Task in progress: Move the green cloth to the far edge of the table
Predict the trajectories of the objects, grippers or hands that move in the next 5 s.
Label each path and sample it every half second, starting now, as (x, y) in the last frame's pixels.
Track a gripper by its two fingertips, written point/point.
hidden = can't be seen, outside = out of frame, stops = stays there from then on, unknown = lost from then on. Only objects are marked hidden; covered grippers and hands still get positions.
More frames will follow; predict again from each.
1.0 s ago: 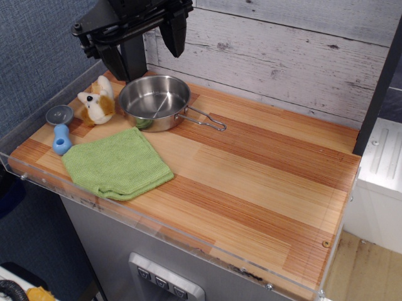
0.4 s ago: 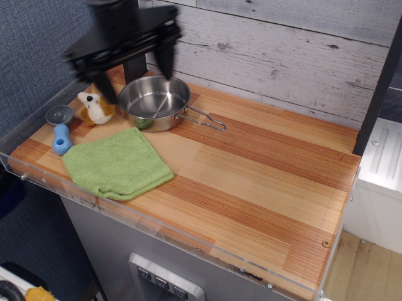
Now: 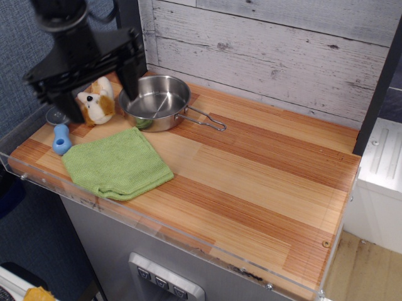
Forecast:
green cloth: (117, 164) (117, 164) (117, 164) (117, 165) (120, 163) (164, 172) (201, 189) (243, 182) (276, 160) (289, 146) (289, 146)
black robot gripper: (80, 123)/(133, 100) (86, 153)/(134, 133) (93, 169)/(139, 151) (100, 181)/(145, 167) (106, 182)/(150, 168) (148, 188)/(193, 177) (182, 204)/(229, 196) (226, 197)/(273, 191) (262, 176)/(307, 169) (276, 159)/(318, 150) (276, 159)/(319, 149)

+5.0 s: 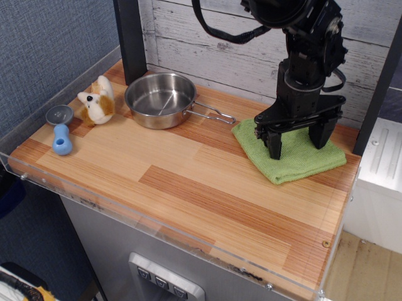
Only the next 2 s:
black robot gripper: (276, 159)/(319, 149) (278, 130)/(324, 116) (281, 94)/(330, 75) (283, 65)/(335, 43) (283, 65)/(335, 43)

